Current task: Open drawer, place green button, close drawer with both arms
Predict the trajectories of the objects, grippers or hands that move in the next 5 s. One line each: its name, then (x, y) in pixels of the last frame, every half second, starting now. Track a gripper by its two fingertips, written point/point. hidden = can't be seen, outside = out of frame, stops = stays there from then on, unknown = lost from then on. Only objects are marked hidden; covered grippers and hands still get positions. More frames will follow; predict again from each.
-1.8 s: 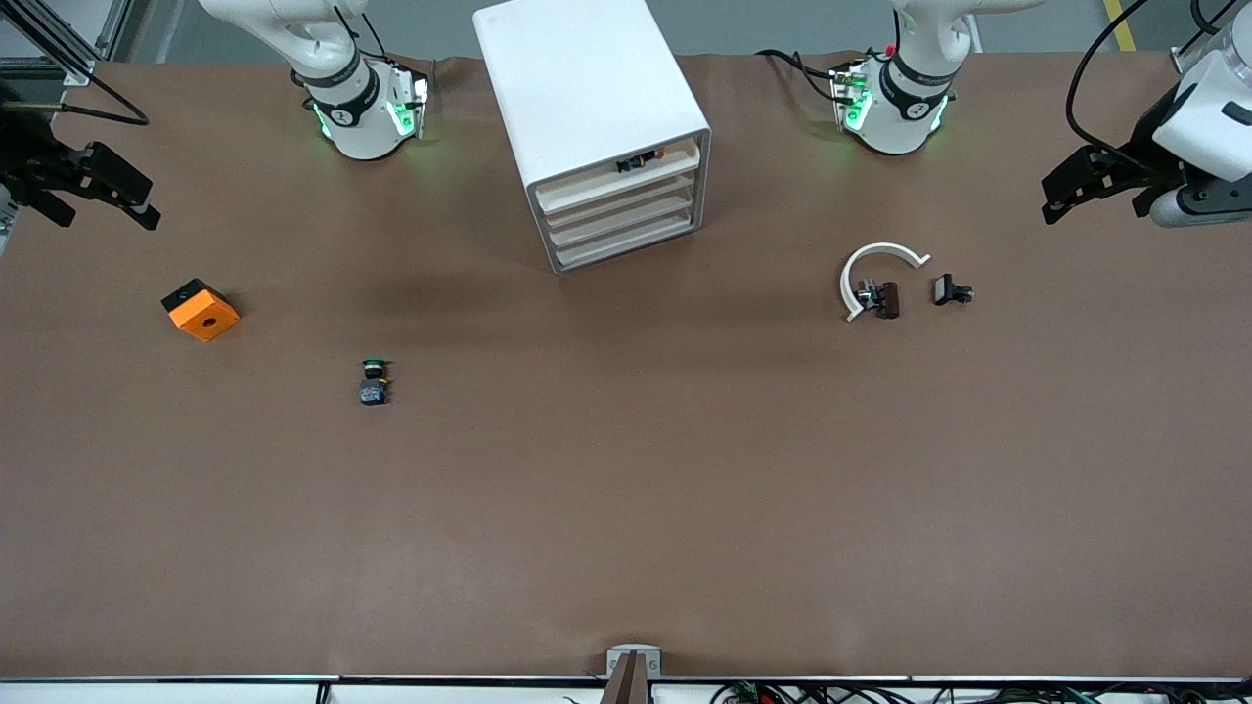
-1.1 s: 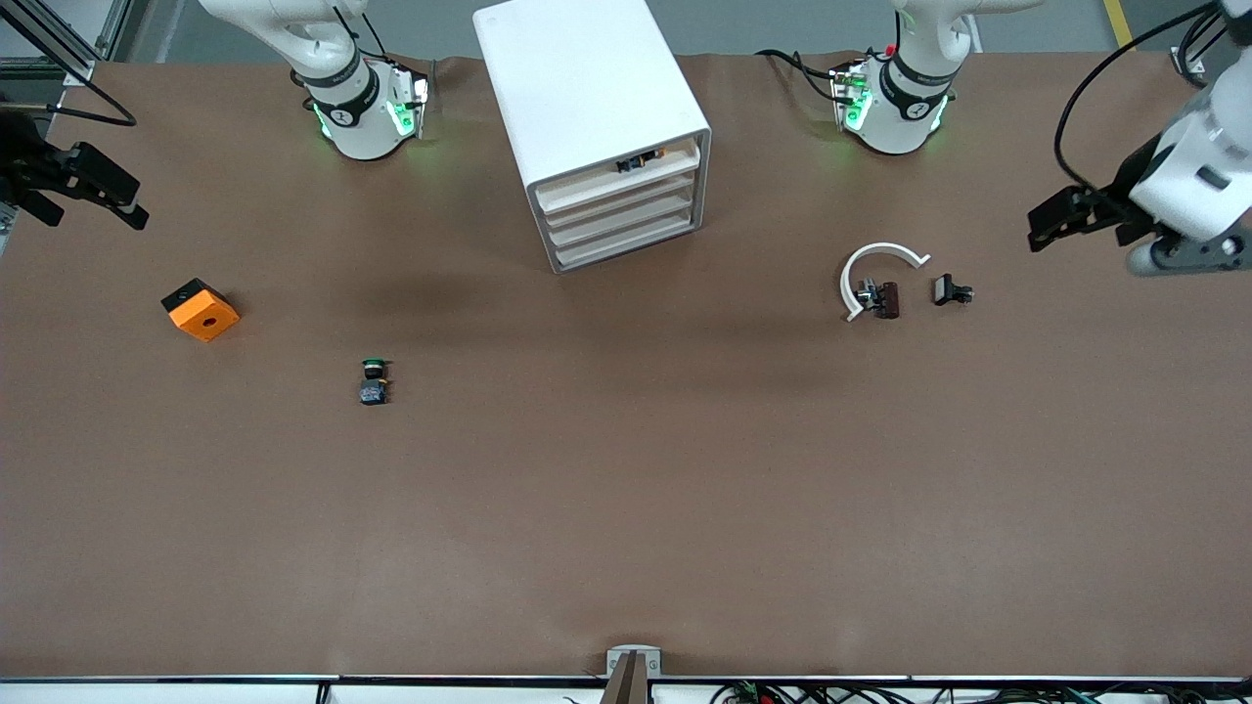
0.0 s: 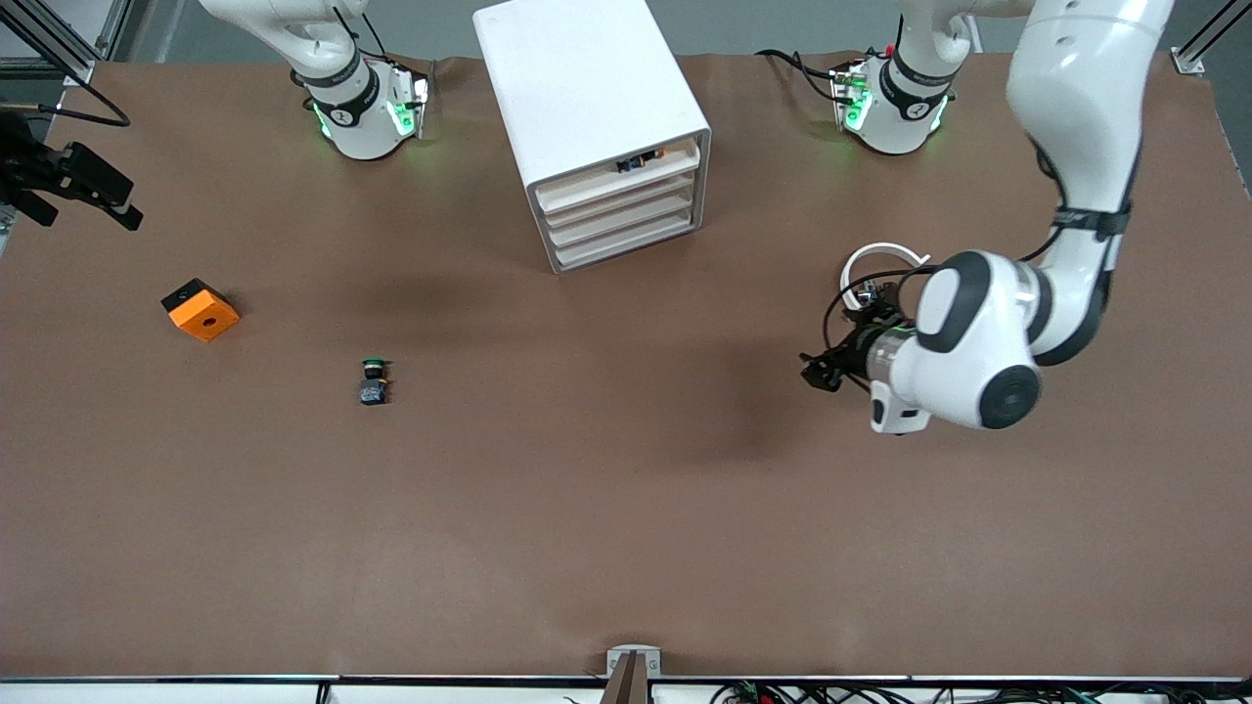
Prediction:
green push button: (374, 381) (374, 381) (374, 381) (374, 381) (374, 381) (374, 381) (374, 381) (374, 381) (380, 380) (440, 362) (499, 343)
white drawer: (604, 166) (604, 166) (604, 166) (604, 166) (604, 166) (604, 166) (605, 168) (609, 179) (617, 206) (620, 216) (624, 226)
robot's left gripper: (807, 356)/(847, 315) (749, 368)/(761, 318) (700, 322)/(701, 276) (670, 278)/(663, 235) (654, 249)/(649, 212) (645, 226)/(642, 203) (640, 215)/(639, 209) (644, 226)/(643, 221) (655, 257)/(654, 251) (662, 281)/(660, 272) (680, 334)/(674, 296)
robot's right gripper: (59, 221)/(138, 225) (123, 286)/(194, 290) (184, 339)/(249, 342) (272, 362)/(330, 368) (309, 395)/(362, 401) (338, 394)/(388, 398) (341, 385)/(391, 389) (350, 385)/(390, 388) (364, 386)/(386, 388) (373, 380)/(395, 386) (485, 337)/(504, 350)

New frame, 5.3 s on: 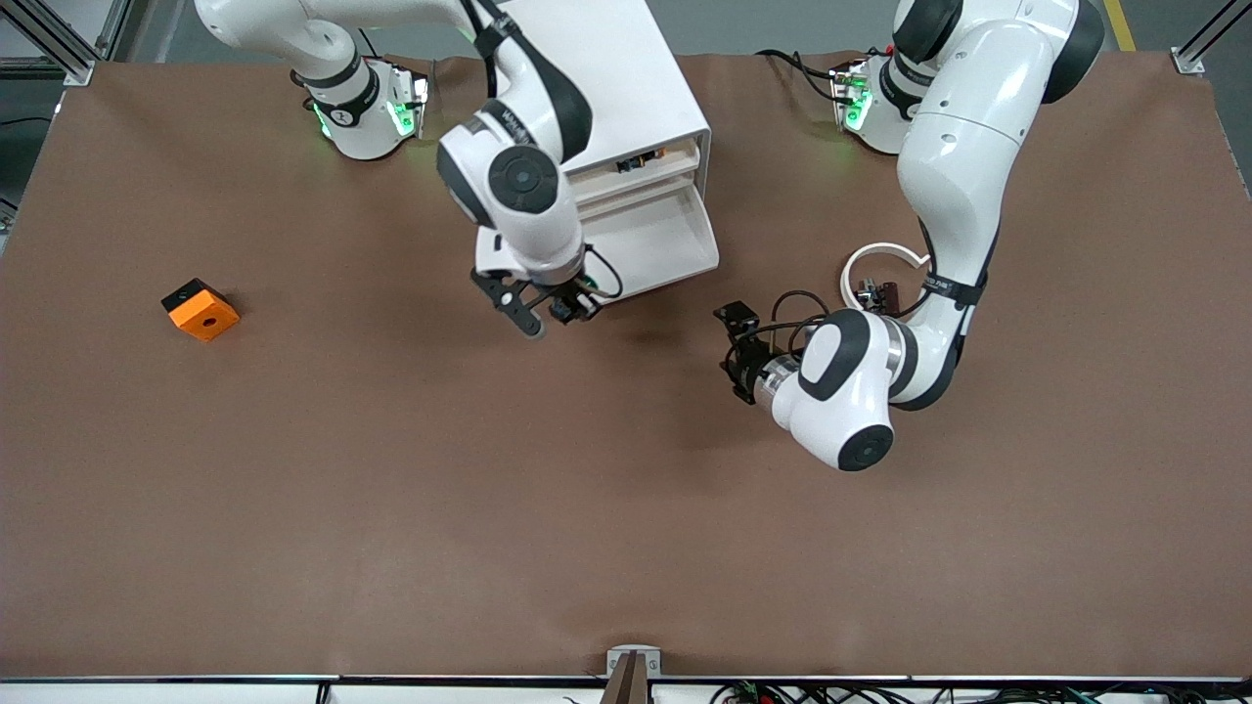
green push button: (571, 303) (623, 261) (647, 250) (658, 256) (659, 256) (659, 256) (659, 256) (657, 253) (645, 229) hidden hidden
white drawer: (624, 227) (624, 227) (624, 227) (624, 227) (624, 227) (624, 227) (624, 227) (623, 224) (613, 195) (606, 173) (605, 168)
robot's left gripper: (722, 359)/(715, 312) (747, 366)/(743, 314) (760, 380)/(771, 325) (739, 375)/(766, 326) (719, 365)/(754, 324) (695, 360)/(736, 328) (668, 340)/(711, 313) (647, 310)/(691, 289) (628, 275)/(672, 257) (607, 242)/(651, 226) (605, 242)/(648, 225)
robot's right gripper: (559, 297)/(576, 313) (614, 251)/(626, 270) (644, 235)/(654, 254) (648, 240)/(664, 271) (638, 249)/(666, 291) (585, 278)/(631, 311) (466, 346)/(524, 365) (301, 380)/(368, 384) (194, 391)/(264, 390) (182, 374)/(255, 375) (152, 344)/(228, 351)

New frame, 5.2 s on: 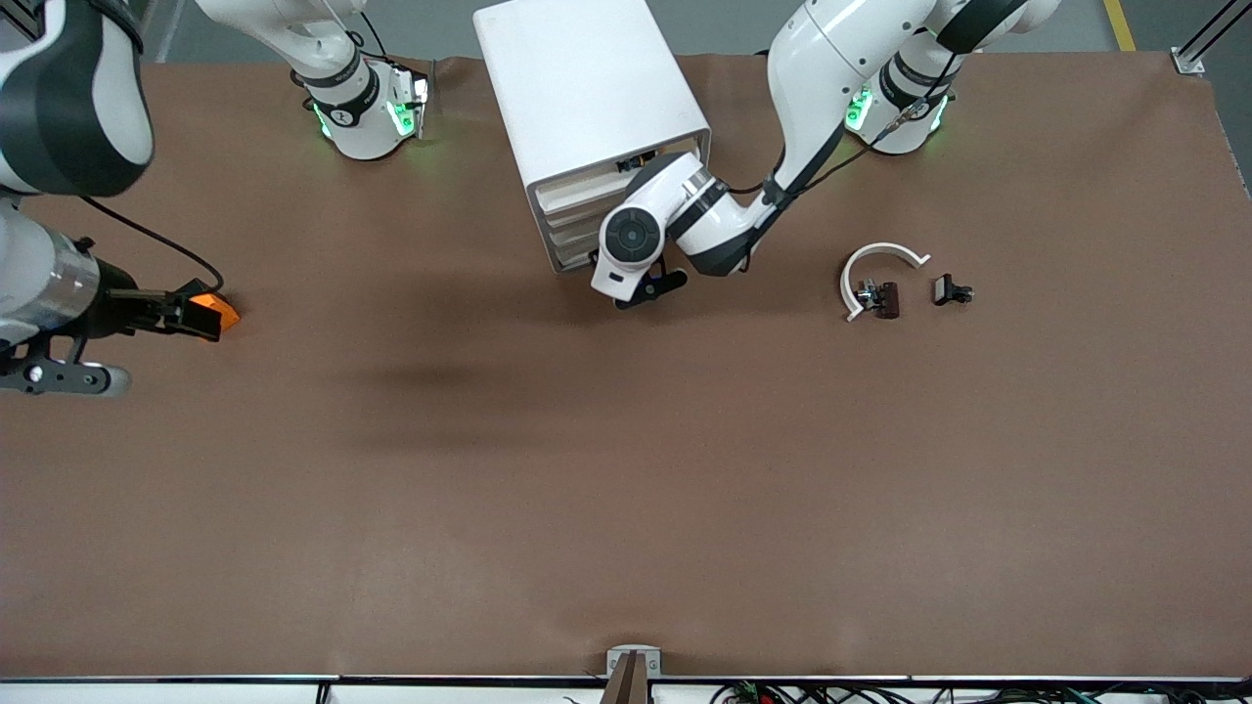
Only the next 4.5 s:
robot's left gripper: (607, 254)/(650, 235) (658, 308)/(702, 281) (763, 348)/(810, 313) (851, 345)/(910, 315) (962, 316)/(1040, 301) (1085, 233)/(1171, 227) (1072, 210)/(1157, 205) (1073, 210)/(1158, 205) (1073, 220)/(1160, 216) (1045, 220)/(1130, 218)
robot's right gripper: (139, 328)/(216, 334) (118, 288)/(195, 289) (86, 257)/(166, 260) (78, 260)/(154, 265) (70, 259)/(143, 266) (71, 260)/(144, 265) (66, 260)/(140, 264) (69, 259)/(143, 262) (78, 257)/(153, 259) (81, 250)/(155, 252)

